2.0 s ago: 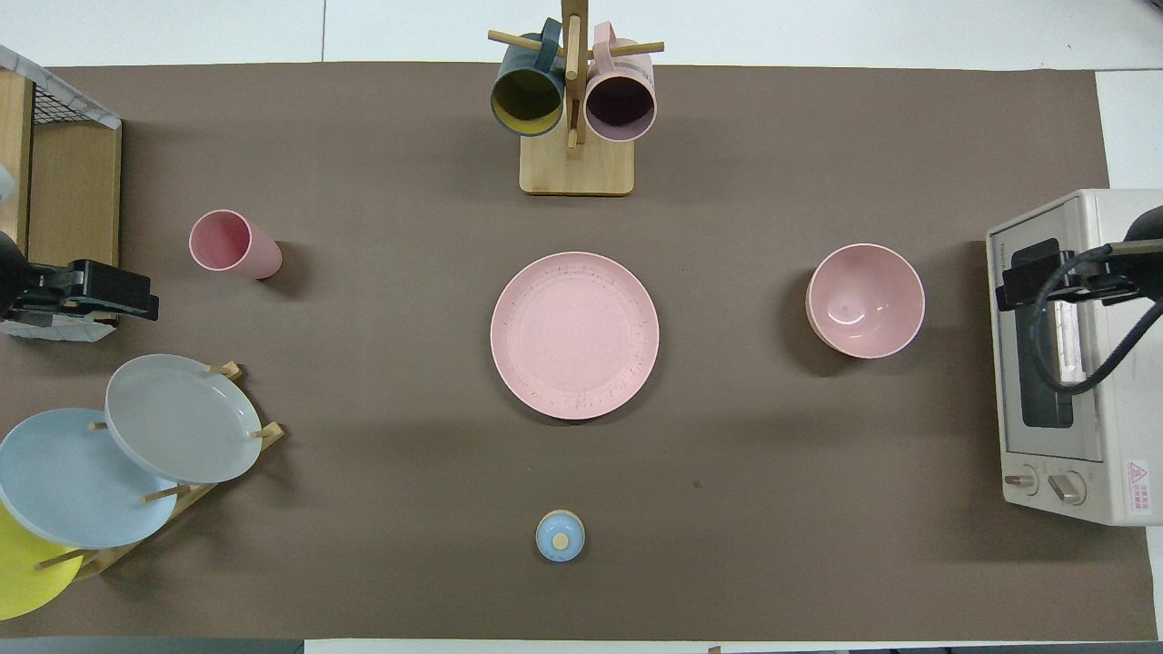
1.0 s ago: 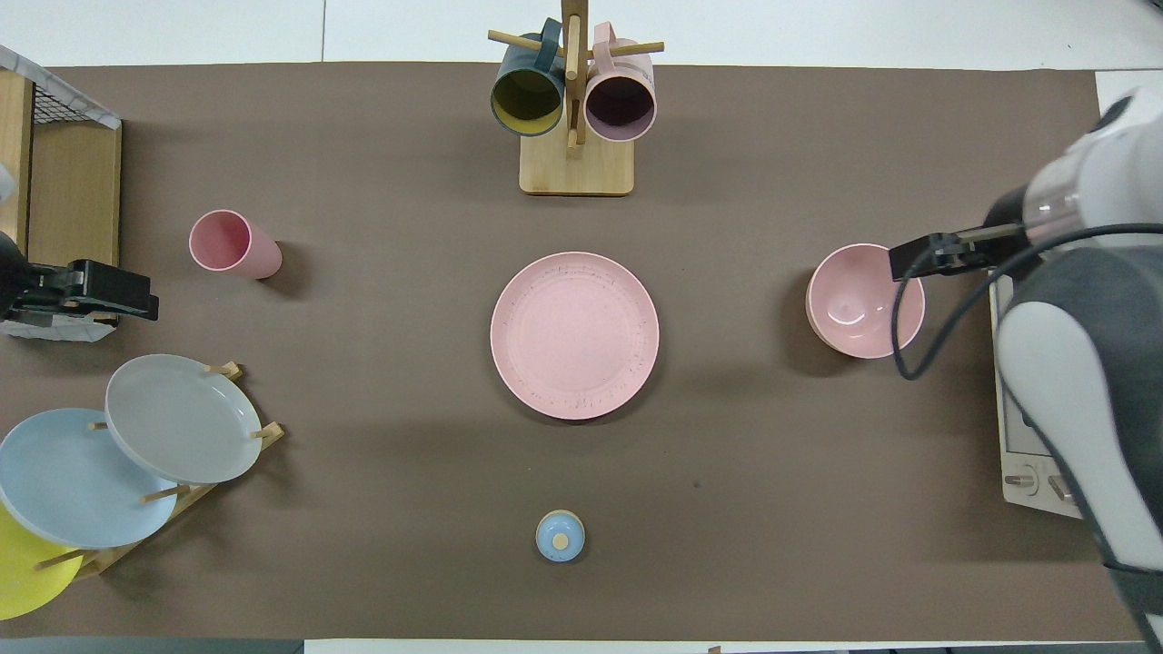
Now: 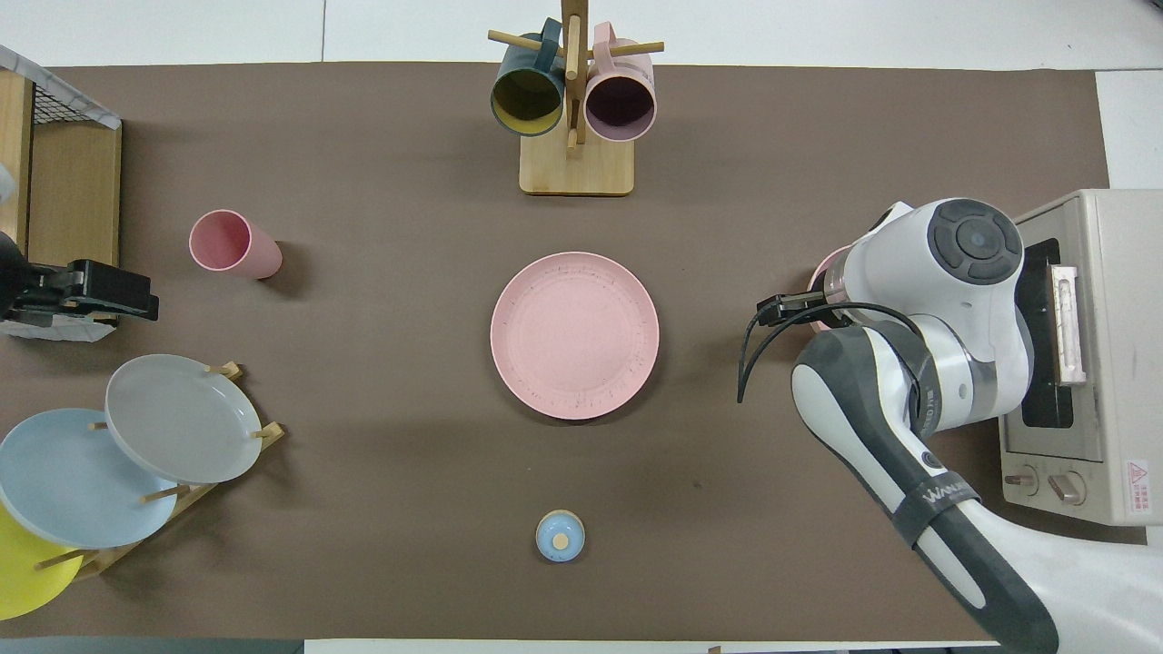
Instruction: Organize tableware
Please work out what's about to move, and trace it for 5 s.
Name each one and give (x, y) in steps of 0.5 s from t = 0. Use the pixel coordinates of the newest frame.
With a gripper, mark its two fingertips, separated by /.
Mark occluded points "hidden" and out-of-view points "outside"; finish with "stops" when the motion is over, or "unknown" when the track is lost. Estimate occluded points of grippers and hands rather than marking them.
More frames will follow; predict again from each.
pink bowl: (865, 300) (869, 300) hidden (627, 302) (584, 324) (577, 331) (580, 334) hidden (578, 336) stops
pink handleless cup: (234, 243) (234, 243) (234, 243) (234, 243) (234, 243) (234, 243) (234, 243) (234, 243) (234, 243) (224, 237) (257, 238)
robot's left gripper: (146, 307)/(45, 313) (147, 307)/(46, 313) (151, 308)/(51, 314) (154, 288)/(53, 294) (232, 227)/(153, 232) (270, 214)/(199, 218) (274, 217)/(205, 223) (287, 234)/(224, 241) (270, 242)/(253, 244) (244, 224)/(241, 224) (296, 226)/(292, 226)
robot's right gripper: (834, 313)/(770, 320) (818, 323)/(798, 327) (791, 319)/(787, 320) (611, 309)/(607, 309) (517, 334)/(514, 334) (527, 337)/(524, 337) (539, 337)/(516, 337) (705, 257)/(622, 256) (958, 231)/(857, 237) (1080, 272)/(976, 278) (1134, 298)/(1030, 302)

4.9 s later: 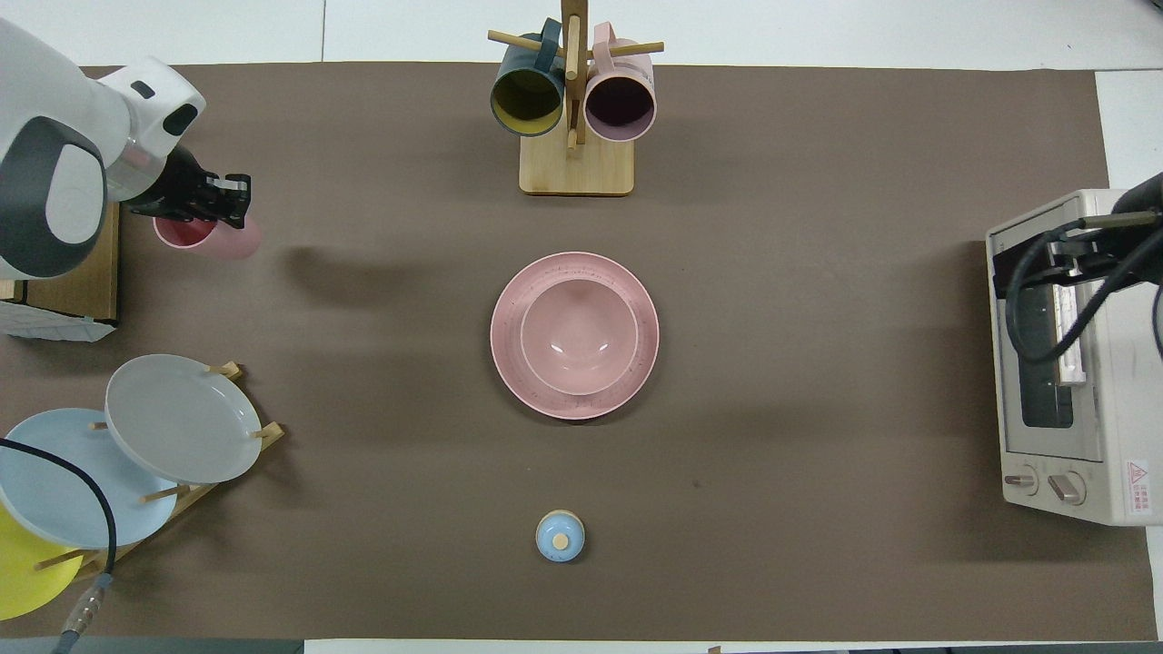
pink handleless cup: (205, 223) (367, 269) hidden hidden hidden hidden hidden hidden (579, 321) stops
robot's left gripper: (257, 221)/(253, 221) (436, 263)/(432, 264) (586, 311)/(582, 312) (599, 312)/(595, 313) (601, 298)/(598, 299) (598, 297)/(594, 298) (595, 296)/(591, 298) (607, 283)/(560, 299) (518, 237)/(442, 271) (258, 219)/(161, 245) (138, 265)/(39, 279)

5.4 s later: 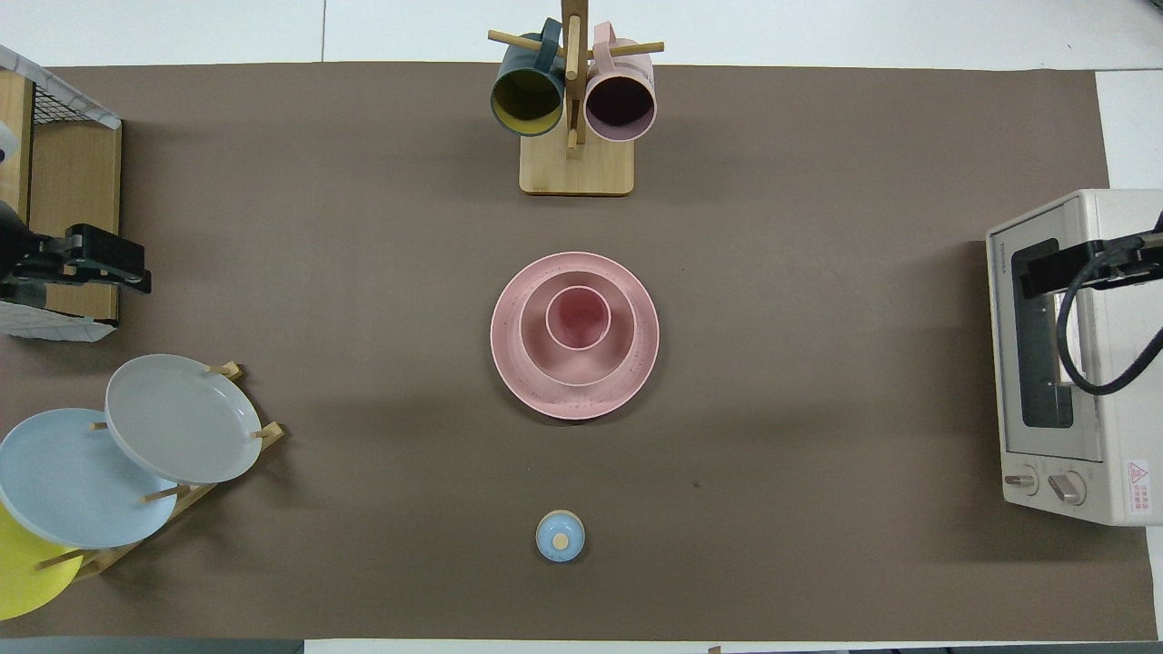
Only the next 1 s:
robot's left gripper: (139, 281)/(37, 294) (139, 304)/(34, 315) (163, 304)/(60, 312)

